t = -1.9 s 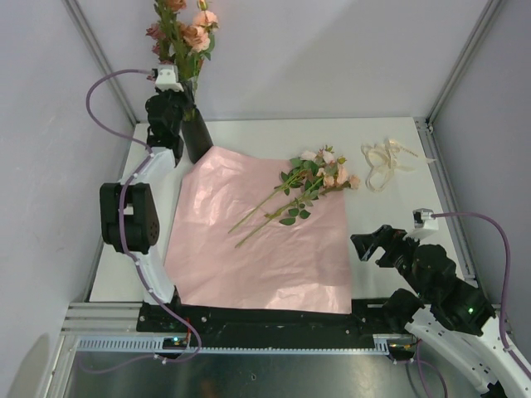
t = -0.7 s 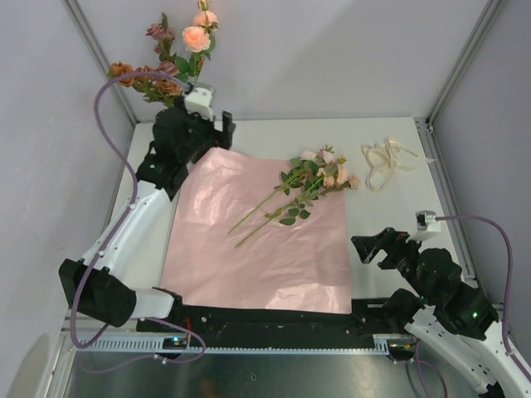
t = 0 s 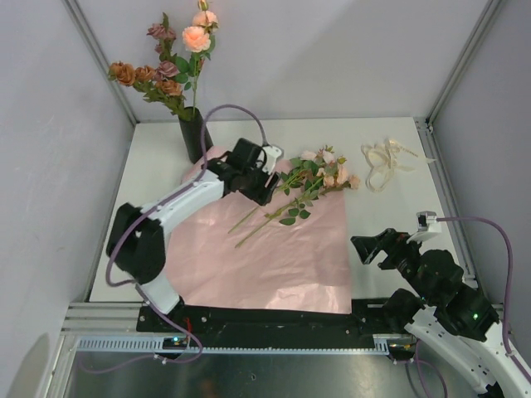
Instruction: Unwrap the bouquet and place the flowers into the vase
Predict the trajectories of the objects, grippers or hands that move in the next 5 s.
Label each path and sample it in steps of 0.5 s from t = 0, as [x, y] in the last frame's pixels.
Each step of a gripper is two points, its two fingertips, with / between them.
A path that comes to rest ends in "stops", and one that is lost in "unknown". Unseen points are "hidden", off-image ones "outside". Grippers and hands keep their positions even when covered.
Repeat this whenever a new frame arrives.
single cream rose: [314, 196] [314, 196] [314, 196] [315, 196] [313, 194] [312, 196] [313, 201] [313, 201] [313, 202] [313, 202] [305, 183]
robot's left gripper: [255, 190]/[270, 200] [274, 199]/[284, 209] [276, 205]/[283, 212] [283, 213]/[283, 213] [282, 204]/[282, 204] [279, 209]/[281, 211] [290, 209]/[295, 214] [303, 207]/[308, 213] [304, 209]/[307, 212] [304, 204]/[304, 204] [301, 193]/[301, 193]

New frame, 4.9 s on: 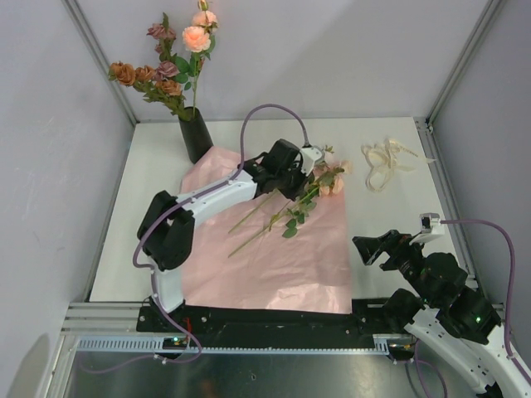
single cream rose: [310, 192] [269, 122] [212, 69] [180, 42] [185, 45] [191, 70] [191, 108] [201, 114] [196, 107] stops
robot's left gripper: [303, 193]/[303, 193] [271, 147]/[271, 147] [208, 87]/[208, 87] [177, 40]/[177, 40] [176, 41]/[176, 41] [182, 76]/[194, 77] [190, 103]/[211, 106] [217, 142]/[235, 145] [254, 187]/[270, 193] [277, 203]/[290, 211] [281, 215]/[290, 221]

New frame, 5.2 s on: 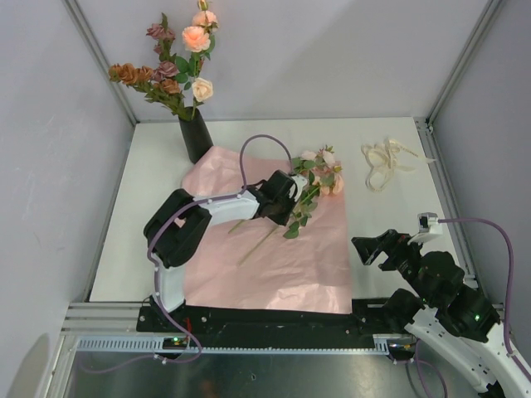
peach rose stem with leaves: [300, 208] [294, 168] [256, 99] [184, 59] [156, 43] [159, 47] [168, 57] [180, 80] stops
robot's left gripper: [286, 220]/[287, 220] [288, 192]/[288, 192] [259, 141]/[259, 141] [193, 96]/[193, 96] [150, 60]/[150, 60] [153, 29]/[153, 29] [175, 56]/[175, 56] [180, 86]/[191, 88] [168, 107]/[187, 109] [152, 113]/[174, 114] [199, 144]/[220, 150]

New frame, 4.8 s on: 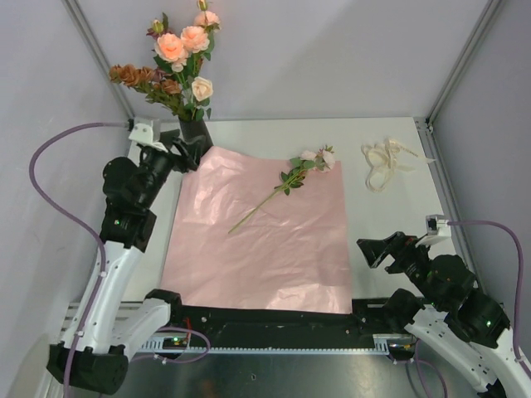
pale pink peony stem: [290, 182] [290, 182] [290, 182] [290, 182] [290, 182] [289, 181] [290, 161] [287, 148] [285, 186] [287, 206] [290, 211]
robot's left gripper: [181, 130]/[203, 135] [233, 172]/[252, 179] [255, 182]/[269, 190] [264, 192]/[276, 198] [268, 196]/[274, 200] [274, 197]/[274, 197] [279, 164]/[279, 164] [274, 151]/[274, 151] [269, 199]/[269, 199] [271, 224]/[275, 226] [270, 222]/[278, 226]
robot's right gripper: [360, 240]/[383, 240] [360, 240]/[382, 240] [362, 240]/[384, 240] [362, 240]/[384, 240] [363, 240]/[384, 240] [363, 240]/[384, 240] [362, 240]/[384, 240] [358, 238]/[379, 239] [320, 221]/[340, 228] [343, 219]/[362, 224] [349, 222]/[368, 227]

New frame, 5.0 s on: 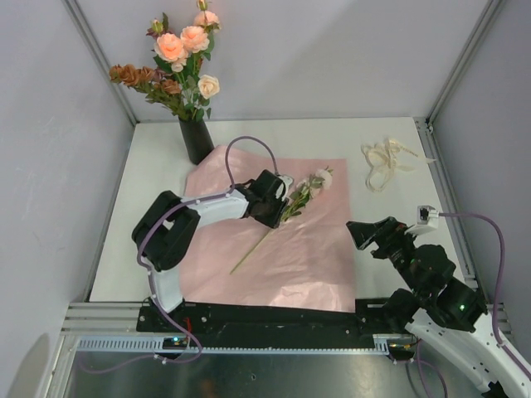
single cream rose: [201, 109] [201, 109] [201, 109] [201, 109] [201, 109] [201, 109] [211, 109] [215, 112] [201, 118] [199, 120] [197, 122]
pale pink peony stem: [290, 211] [287, 192] [223, 94] [159, 58] [161, 48] [173, 55] [189, 72] [200, 88] [197, 95] [195, 98] [193, 99]
robot's left gripper: [270, 221]/[278, 225] [275, 208]/[275, 208] [220, 136]/[220, 136] [160, 74]/[160, 74] [161, 52]/[161, 52] [178, 56]/[178, 56] [190, 88]/[191, 88] [182, 103]/[198, 103] [174, 99]/[192, 99] [170, 108]/[188, 106] [158, 118]/[179, 113]
robot's right gripper: [349, 222]/[369, 227] [348, 222]/[368, 227] [344, 224]/[366, 229] [342, 224]/[365, 229] [340, 225]/[363, 230] [338, 226]/[362, 230] [338, 225]/[362, 230] [337, 225]/[361, 230] [341, 229]/[364, 233] stops

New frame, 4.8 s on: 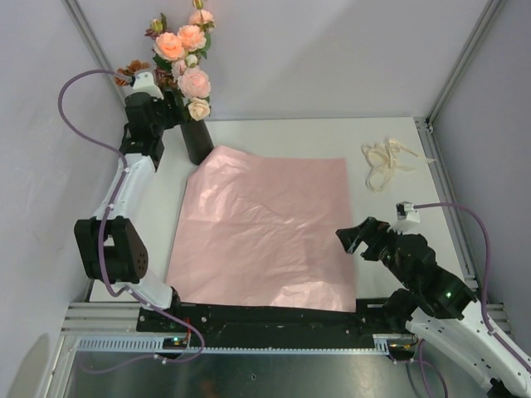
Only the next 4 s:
pale pink peony stem: [193, 99] [193, 99] [193, 99] [188, 109] [184, 111] stops
robot's left gripper: [159, 111]/[180, 107] [155, 110]/[177, 104] [149, 37]/[172, 35] [176, 79]/[195, 77] [162, 71]/[187, 71] [141, 90]/[175, 94] [188, 182]/[211, 189] [202, 200]/[221, 209] [202, 200]/[221, 209]
robot's right gripper: [339, 230]/[361, 234] [340, 231]/[363, 234] [339, 231]/[362, 234] [338, 230]/[361, 233] [337, 230]/[360, 233] [339, 231]/[363, 233] [344, 236]/[369, 237] [347, 229]/[371, 229] [347, 227]/[371, 228]

